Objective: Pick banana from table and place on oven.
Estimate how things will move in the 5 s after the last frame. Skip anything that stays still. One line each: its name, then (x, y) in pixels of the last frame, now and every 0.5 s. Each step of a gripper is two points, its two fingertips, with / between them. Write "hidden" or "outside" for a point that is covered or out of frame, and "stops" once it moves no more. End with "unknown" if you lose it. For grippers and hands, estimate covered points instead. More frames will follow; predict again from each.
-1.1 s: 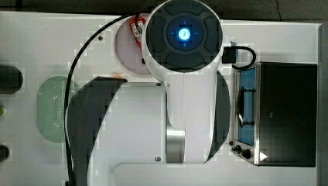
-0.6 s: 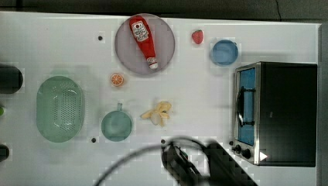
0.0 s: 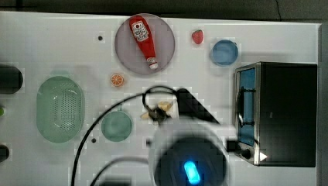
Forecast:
peeled yellow banana: (158, 113) (158, 113) (158, 113) hidden hidden hidden hidden hidden hidden (251, 95) hidden
gripper: (188, 144)/(164, 117) (180, 131)/(162, 112) (180, 118)/(163, 102) (168, 119)/(154, 104) (161, 122)/(151, 110) (159, 118)/(154, 112) (162, 107)/(155, 99) (167, 103)/(159, 93) (189, 108)/(180, 96) (249, 107)/(240, 96) (302, 124)/(294, 116)

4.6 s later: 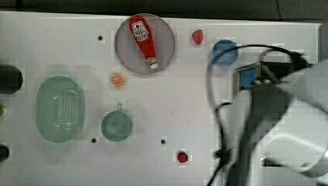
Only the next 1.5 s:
gripper: (266, 110)/(257, 100) (315, 131)/(305, 121) (323, 138)/(303, 120) (310, 122)/(284, 104)

